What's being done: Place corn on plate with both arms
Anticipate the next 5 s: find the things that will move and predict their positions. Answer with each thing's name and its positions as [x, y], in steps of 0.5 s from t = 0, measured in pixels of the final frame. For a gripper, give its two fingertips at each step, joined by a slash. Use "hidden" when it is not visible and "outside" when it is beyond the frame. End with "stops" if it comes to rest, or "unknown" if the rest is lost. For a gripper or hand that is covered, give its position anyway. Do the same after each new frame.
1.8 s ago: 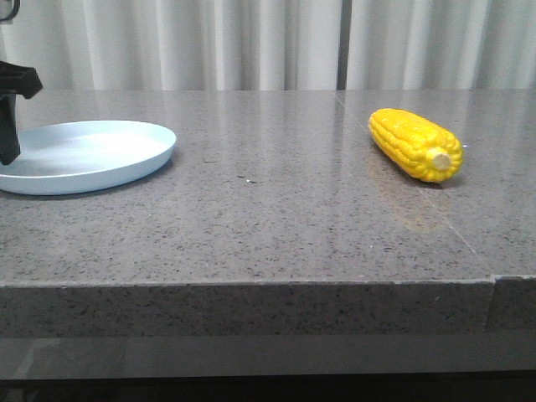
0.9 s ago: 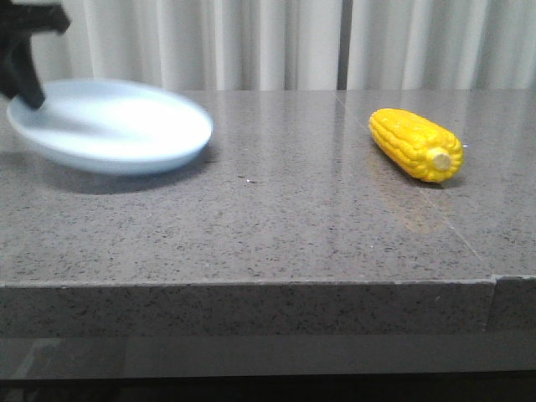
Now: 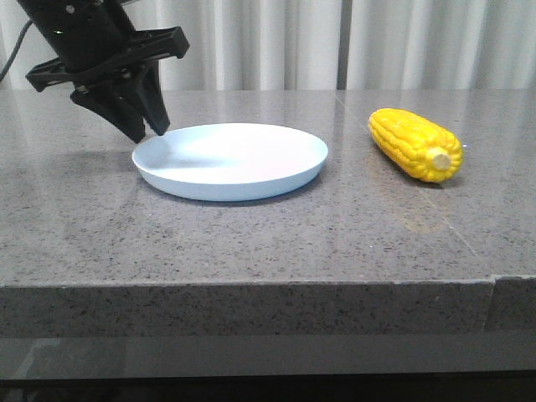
yellow corn cob: [415, 145] [415, 145] [415, 145] [415, 145] [415, 145] [415, 145] [415, 145] [370, 131] [316, 115] [261, 99] [246, 111]
robot's left gripper: [151, 96]/[168, 92] outside outside outside outside outside outside stops
robot's right gripper: outside outside outside outside outside outside [411, 75]/[475, 90] [391, 119]/[434, 128] [393, 83]/[428, 93] [249, 45]/[285, 68] [226, 110]/[261, 129]

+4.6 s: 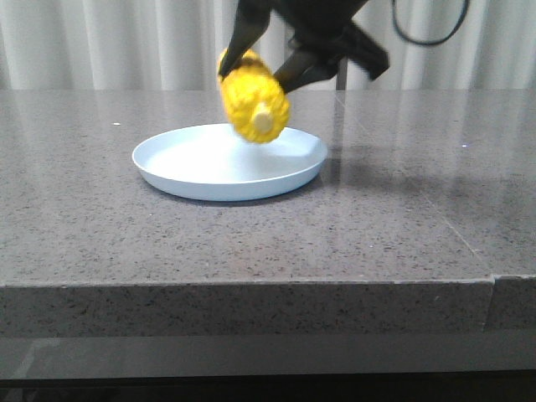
yellow corn cob: [253, 96] [245, 113] [237, 130] [229, 147] [225, 147] stops
robot's right gripper: [234, 57]/[270, 80] [226, 110]/[261, 129] [221, 92]/[268, 119] [350, 4]/[360, 9] outside outside outside stops

